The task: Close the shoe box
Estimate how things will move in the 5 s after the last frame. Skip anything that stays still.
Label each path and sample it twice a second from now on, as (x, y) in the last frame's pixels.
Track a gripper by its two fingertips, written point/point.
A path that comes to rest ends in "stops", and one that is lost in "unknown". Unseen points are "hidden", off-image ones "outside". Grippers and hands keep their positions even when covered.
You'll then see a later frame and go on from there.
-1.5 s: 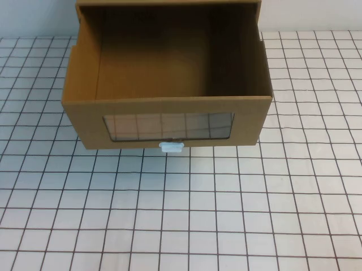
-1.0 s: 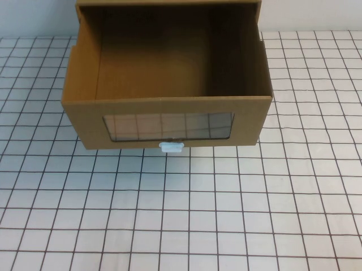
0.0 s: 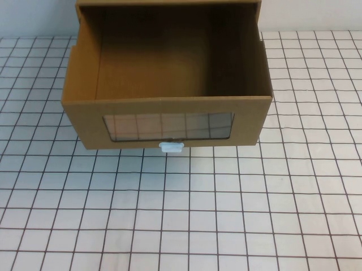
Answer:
brown cardboard shoe box drawer with window: (167, 78) (167, 78) (167, 78) (167, 78) (167, 78) (167, 78) (167, 78) (168, 80) (169, 80) (171, 71) (172, 56)
robot's right gripper: outside outside outside outside outside outside outside (251, 108)/(251, 108) (156, 159)/(156, 159) (150, 113)/(150, 113) (143, 71)/(143, 71)

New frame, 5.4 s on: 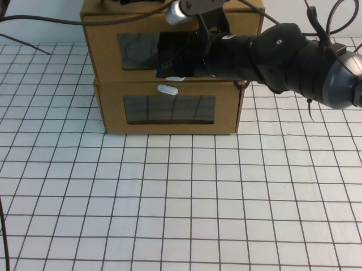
brown cardboard shoe box drawer with window: (173, 47) (173, 45) (171, 41) (170, 38) stops
robot's left gripper: outside outside outside outside outside (16, 200)/(16, 200) outside outside outside outside outside
robot's right gripper: (156, 55)/(156, 55) (159, 53)/(159, 53) (170, 3)/(170, 3) outside outside outside outside outside outside stops

